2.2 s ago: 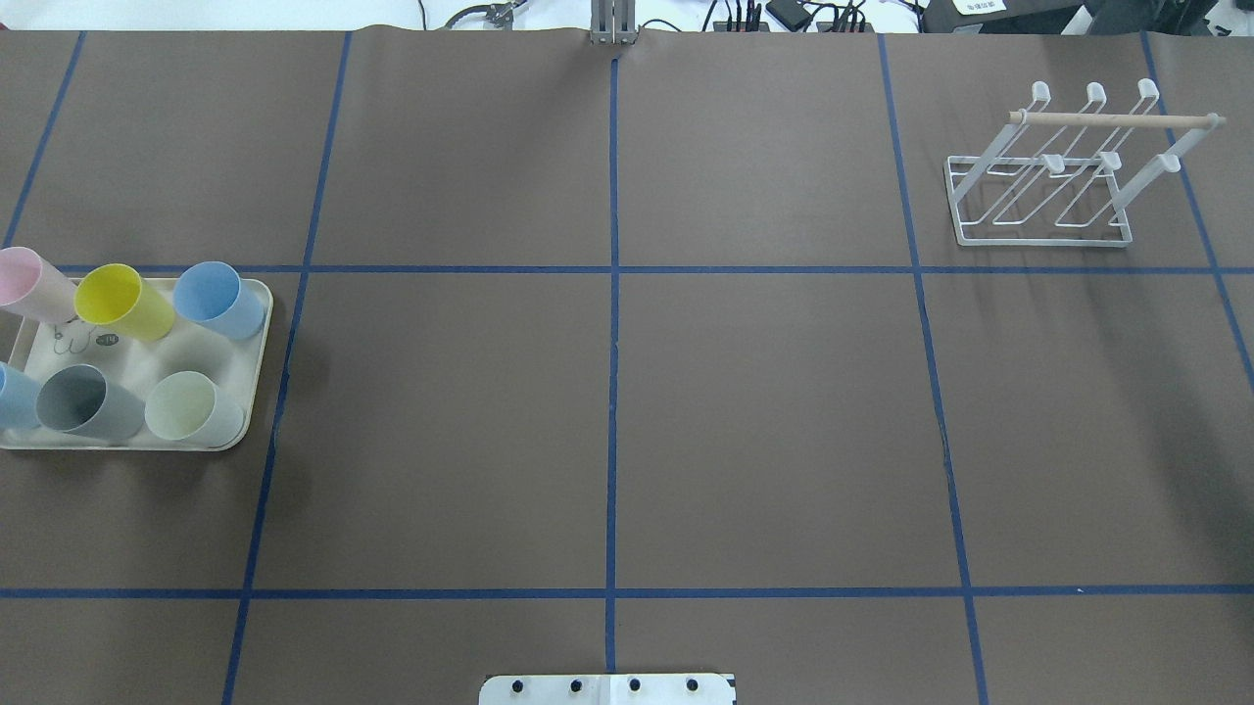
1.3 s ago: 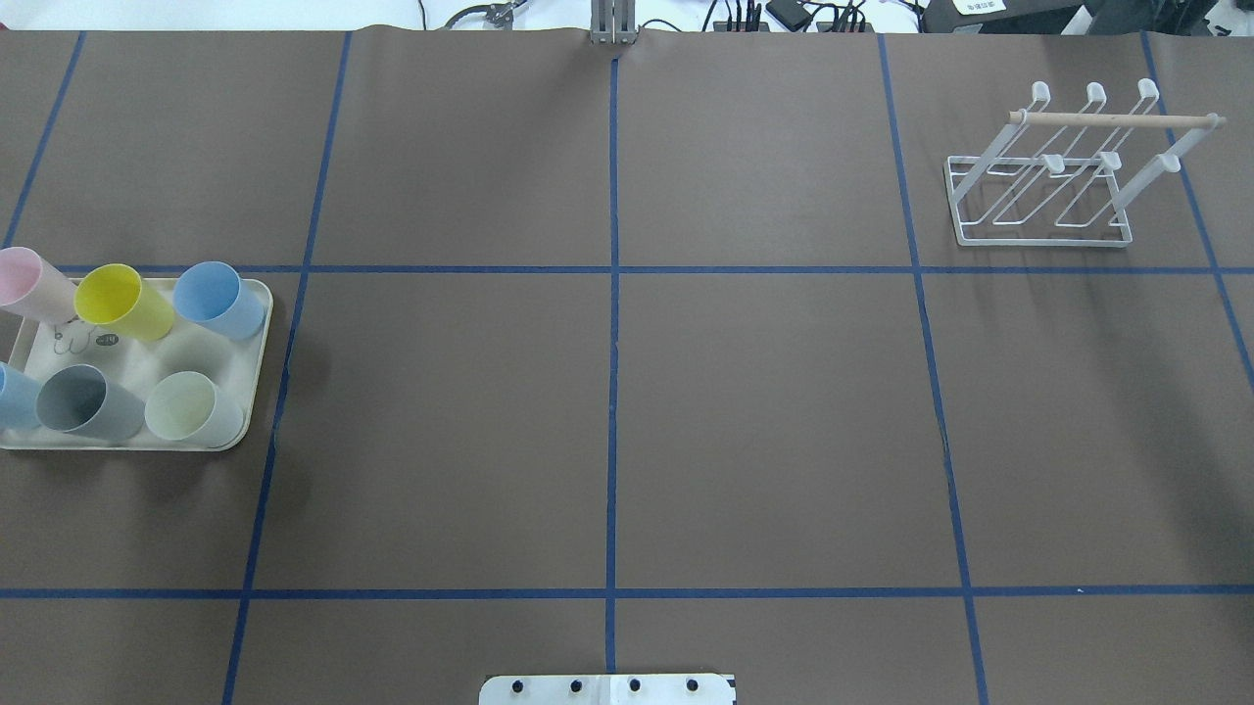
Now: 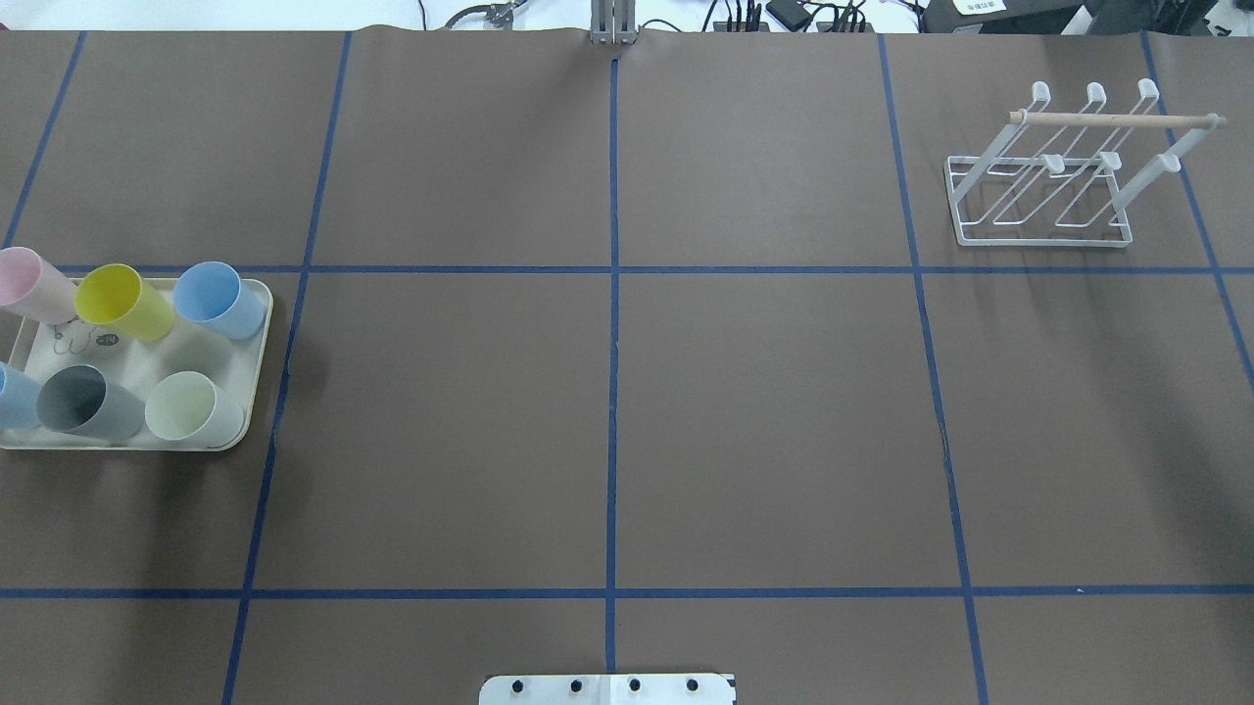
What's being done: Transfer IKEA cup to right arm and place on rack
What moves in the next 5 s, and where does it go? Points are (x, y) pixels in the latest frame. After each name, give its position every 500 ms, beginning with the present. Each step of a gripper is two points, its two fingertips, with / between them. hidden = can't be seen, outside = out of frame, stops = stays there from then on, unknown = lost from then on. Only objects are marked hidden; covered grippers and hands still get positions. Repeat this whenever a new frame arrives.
light blue cup: (8, 398) (8, 398) hidden hidden hidden hidden (98, 191) (345, 161) (483, 143) (542, 139) (600, 149)
robot's left gripper: outside outside outside outside outside outside (58, 202)/(60, 202) (330, 183)/(331, 182) (483, 165)/(483, 163) (534, 175)/(534, 173) (592, 185)/(592, 182)
robot's right gripper: outside outside outside outside outside (1214, 262)/outside (1018, 263)/(1077, 285) (843, 233)/(889, 284) (830, 176)/(846, 257) (784, 154)/(793, 247) (738, 154)/(743, 251)

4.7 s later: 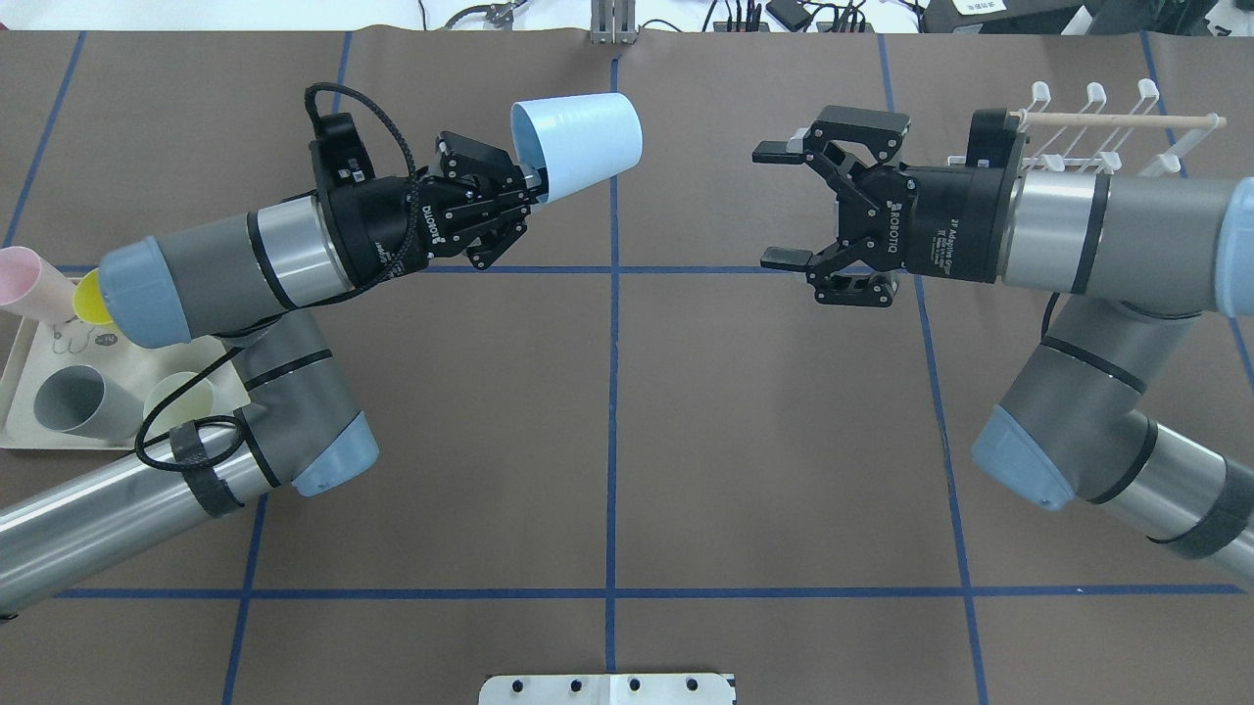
light blue cup: (576, 145) (623, 153) (662, 163) (684, 177) (697, 186) (699, 192) (722, 177) (860, 172) (1026, 174) (1132, 178) (1121, 176)
robot's left gripper: (568, 179)/(567, 177) (624, 189)/(624, 187) (648, 195)/(648, 193) (667, 213)/(667, 210) (685, 217)/(685, 215) (686, 220)/(687, 216) (673, 244)/(680, 185) (650, 231)/(660, 179) (646, 236)/(657, 187) stops
robot's right gripper: (757, 156)/(765, 252) (732, 141)/(732, 241) (726, 125)/(721, 228) (727, 119)/(721, 222) (722, 128)/(717, 228) (712, 141)/(708, 219) (720, 132)/(715, 205) (861, 123)/(863, 178) (1035, 141)/(1062, 163) (1125, 151)/(1170, 158) (1103, 145)/(1152, 150)

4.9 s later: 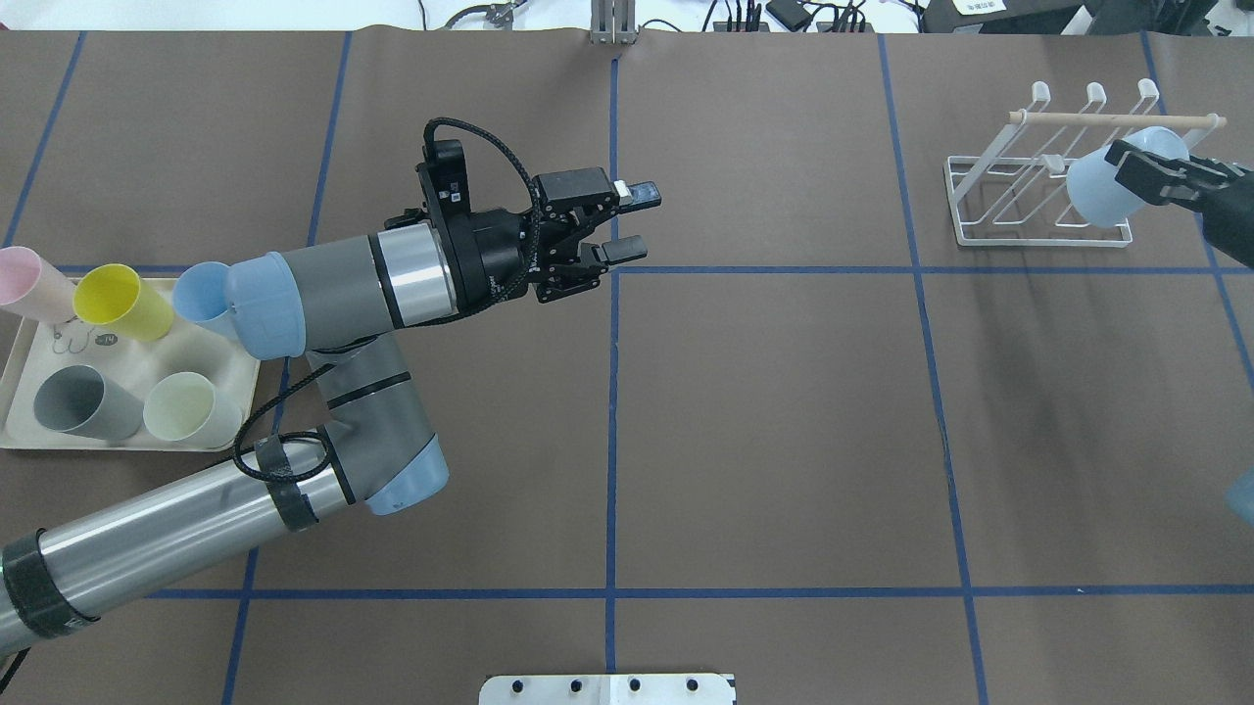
light blue cup: (1125, 176) (1107, 176) (1090, 176) (1087, 173) (1086, 167) (1085, 166) (1081, 175) (1070, 182) (1052, 183) (1040, 184) (1040, 184)
robot's left gripper: (643, 243)/(655, 195) (642, 245)/(655, 198) (642, 246)/(654, 199) (643, 248)/(656, 201) (647, 250)/(659, 203) (646, 251)/(658, 204) (646, 252)/(658, 206) (646, 252)/(658, 206) (618, 235)/(632, 193) (448, 176)/(466, 149) (212, 85)/(241, 87)
robot's right gripper: (1113, 149)/(1162, 154) (1090, 146)/(1140, 150) (1076, 152)/(1125, 155) (1076, 149)/(1125, 152) (1085, 142)/(1133, 146) (1072, 141)/(1120, 144) (1070, 152)/(1118, 155) (1059, 160)/(1107, 163) (1045, 164)/(1111, 169) (1017, 168)/(1074, 179) (1000, 177)/(1049, 199)

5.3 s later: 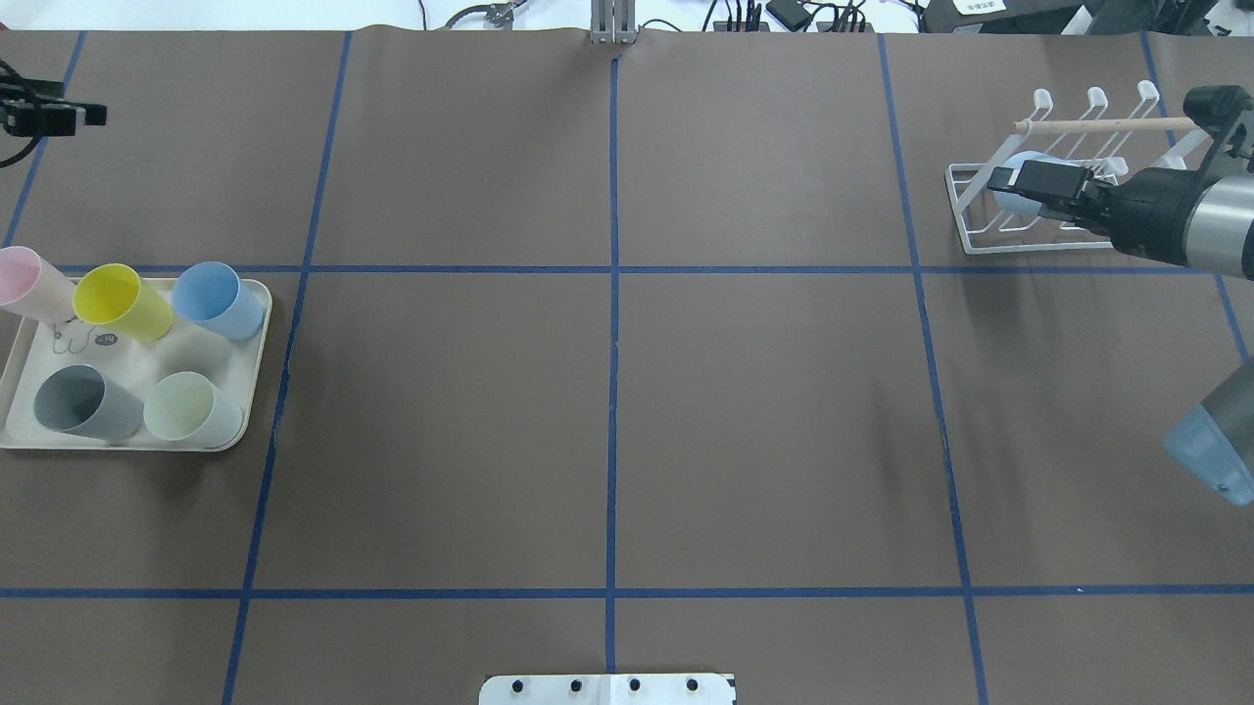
pink cup: (31, 286) (31, 286) (31, 286) (31, 286) (29, 289) (24, 285) (2, 221) (31, 156) (243, 156) (472, 169) (563, 196)
robot's left gripper: (71, 95)/(110, 116) outside/(28, 199) outside/(12, 249) outside/(10, 281) outside/(19, 293) outside outside outside (225, 176)/(227, 174) (443, 200)/(444, 197) (532, 229)/(532, 226)
robot's right gripper: (992, 181)/(1039, 206) (979, 185)/(1025, 211) (967, 190)/(1010, 221) (965, 193)/(1007, 225) (965, 194)/(1007, 226) (964, 193)/(1006, 225) (958, 188)/(999, 220) (939, 183)/(980, 218) (916, 162)/(949, 211) (912, 148)/(920, 222) (839, 148)/(829, 243)

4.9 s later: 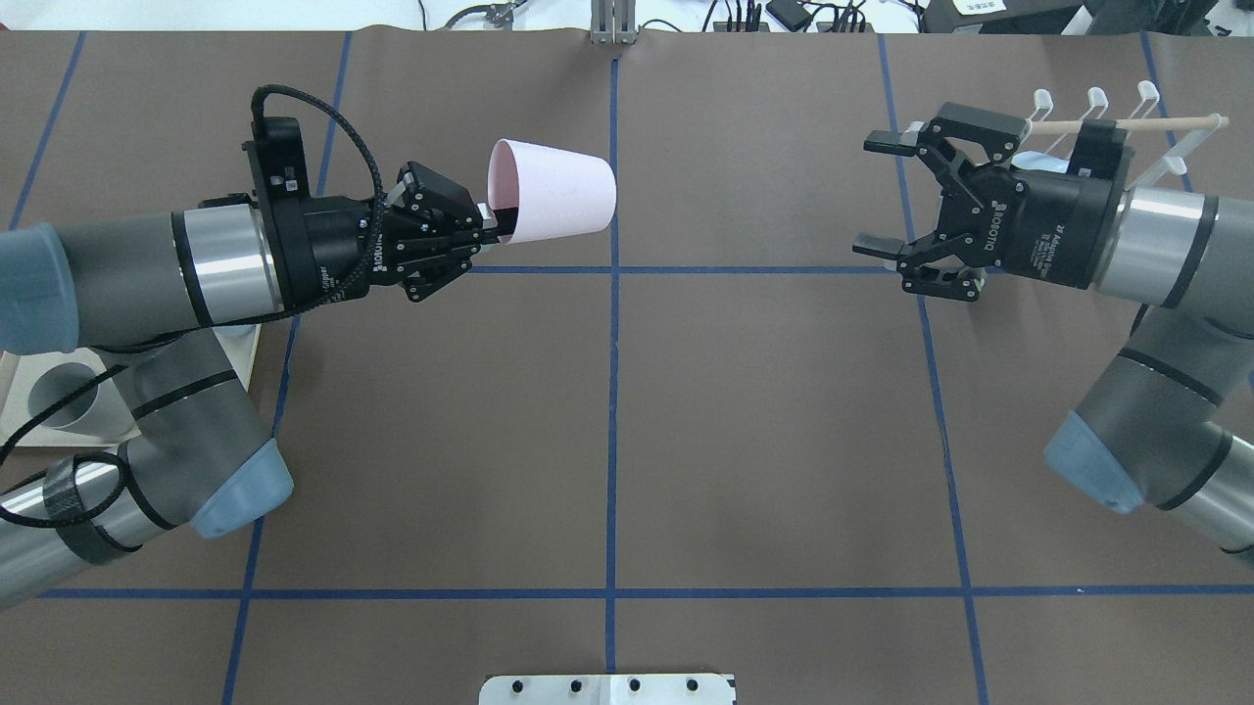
pink cup: (551, 192) (603, 208) (646, 222) (663, 231) (681, 239) (691, 243) (701, 243) (818, 238) (1057, 224) (1176, 199) (1163, 168)
robot's left gripper: (522, 224)/(522, 221) (574, 245)/(574, 242) (625, 254)/(626, 251) (651, 260)/(652, 257) (658, 275)/(659, 272) (661, 276)/(661, 274) (649, 291)/(657, 244) (614, 264)/(625, 206) (580, 230)/(608, 188) (566, 228)/(605, 198) (564, 230)/(604, 200)
robot's right gripper: (864, 145)/(854, 238) (764, 165)/(753, 261) (731, 176)/(721, 273) (722, 184)/(711, 280) (718, 182)/(707, 275) (712, 188)/(702, 260) (723, 190)/(713, 257) (837, 183)/(832, 235) (1056, 182)/(1073, 205) (1181, 168)/(1222, 175) (1160, 140)/(1209, 143)

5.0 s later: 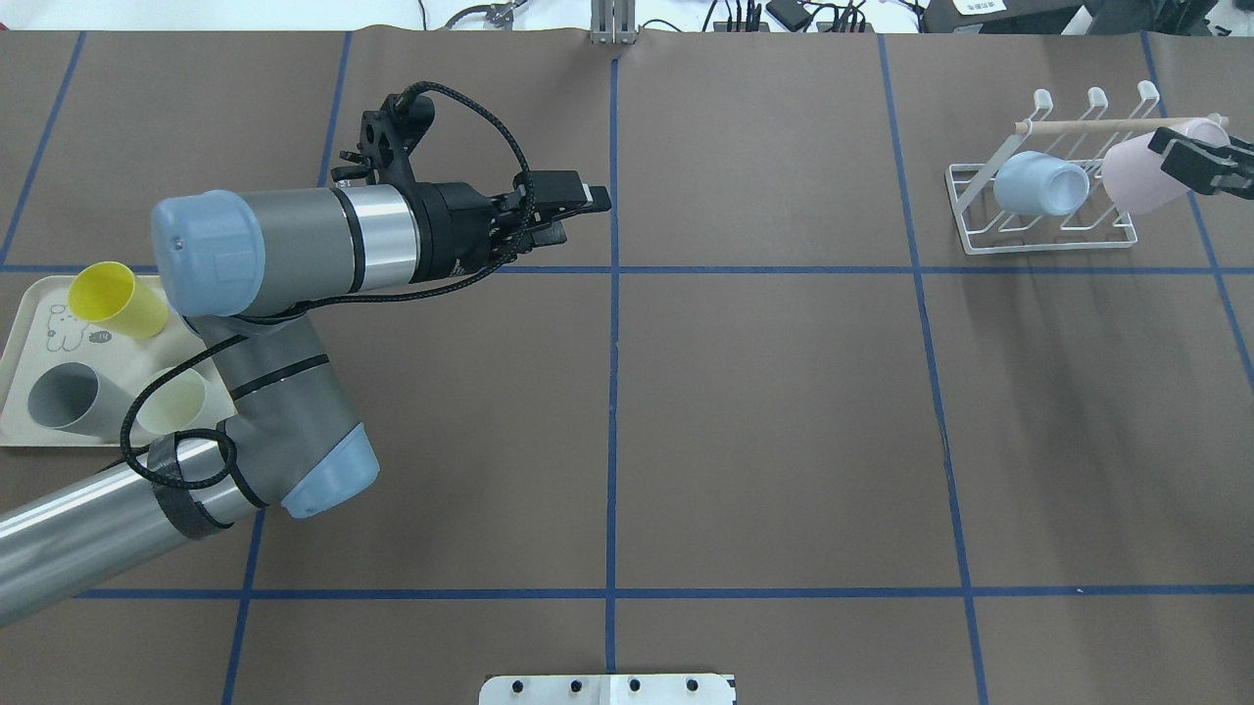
pink cup: (1162, 166) (1157, 159) (1149, 162) (1134, 170) (1116, 181) (1103, 187) stops
robot's left gripper: (564, 230)/(604, 200) (562, 229)/(602, 199) (562, 228)/(602, 198) (562, 228)/(602, 197) (562, 228)/(602, 197) (562, 228)/(602, 197) (490, 192)/(533, 172) (242, 197)/(294, 213) (82, 264)/(133, 287) (27, 301)/(77, 322) (10, 327)/(60, 346)
robot's right gripper: (1159, 138)/(1208, 141) (1151, 130)/(1201, 133) (1144, 131)/(1192, 135) (1132, 132)/(1180, 136) (1118, 139)/(1164, 143) (1087, 125)/(1148, 130) (1092, 125)/(1154, 131) (1103, 148)/(1154, 165) (1090, 157)/(1133, 181) (1085, 167)/(1128, 191) (1084, 169)/(1127, 192)

